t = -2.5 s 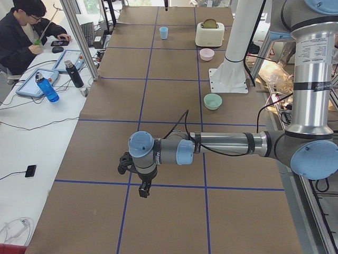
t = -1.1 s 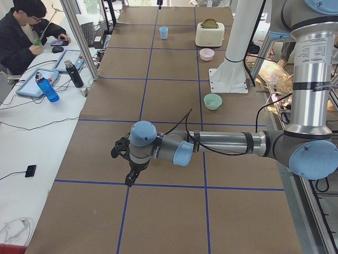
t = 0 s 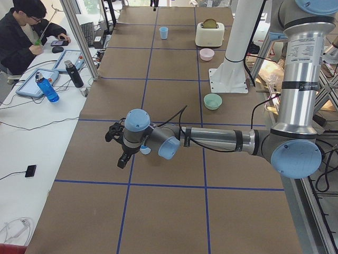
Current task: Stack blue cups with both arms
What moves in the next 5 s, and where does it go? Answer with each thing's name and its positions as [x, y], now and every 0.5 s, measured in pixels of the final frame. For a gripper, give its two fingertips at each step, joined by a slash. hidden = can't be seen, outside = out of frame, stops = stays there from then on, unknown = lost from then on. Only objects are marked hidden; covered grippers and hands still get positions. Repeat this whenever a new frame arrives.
light blue cup: [145, 147] [145, 147] [145, 147] [145, 147] [145, 145] [146, 132] [152, 112] [158, 91] [163, 73] [165, 74] [166, 75]
robot's left gripper: [129, 164]/[137, 149] [137, 161]/[144, 147] [140, 157]/[146, 143] [139, 156]/[144, 145] [141, 150]/[142, 148] [141, 134]/[141, 133] [143, 106]/[143, 105] [155, 82]/[155, 82] [163, 75]/[163, 75] [165, 76]/[165, 76] [166, 77]/[166, 76]

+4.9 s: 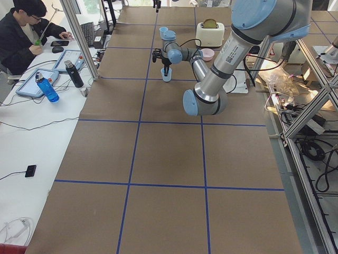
light blue cup: [164, 33] [164, 33] [164, 33] [164, 33] [164, 33] [164, 33] [164, 33] [164, 33] [161, 33] [157, 32] [154, 34]
robot's left gripper: [166, 77]/[166, 76] [162, 78]/[163, 70] [148, 87]/[151, 78] [126, 115]/[133, 104] [113, 165]/[123, 149] [125, 193]/[134, 175] [128, 197]/[137, 179] [128, 198]/[137, 179] [129, 198]/[138, 180] stops
robot's right gripper: [156, 12]/[153, 8] [156, 12]/[153, 8] [155, 12]/[153, 8] [157, 15]/[154, 11] [161, 20]/[159, 16] [162, 24]/[159, 19] [163, 27]/[160, 22] [163, 30]/[161, 26] [161, 29]/[161, 29] [159, 26]/[159, 26] [151, 29]/[151, 29]

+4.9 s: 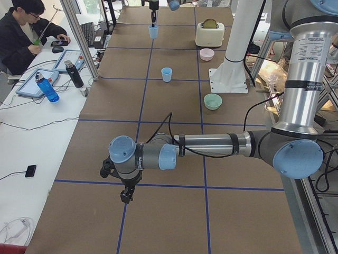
light blue cup: [153, 32] [159, 45] [164, 58] [167, 66] [168, 69] [167, 72] stops
robot's left gripper: [131, 199]/[139, 180] [131, 199]/[140, 180] [131, 199]/[140, 180] [132, 199]/[140, 180] [132, 199]/[140, 180] [132, 199]/[140, 180] [134, 199]/[141, 180] [141, 197]/[147, 178] [146, 199]/[152, 179] [149, 201]/[154, 181] [150, 201]/[155, 181]
robot's right gripper: [152, 28]/[152, 28] [153, 40]/[153, 40] [164, 54]/[164, 54] [168, 60]/[168, 60] [169, 64]/[169, 63] [168, 66]/[169, 63] [158, 59]/[160, 53] [145, 38]/[146, 32] [138, 16]/[137, 10] [151, 5]/[149, 0] [163, 5]/outside

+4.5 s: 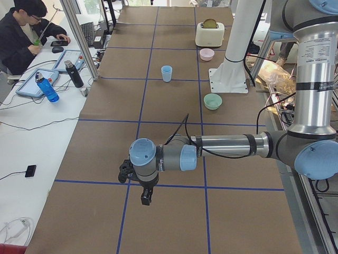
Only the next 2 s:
robot's right gripper: [151, 5]/[149, 0] [163, 5]/outside stops

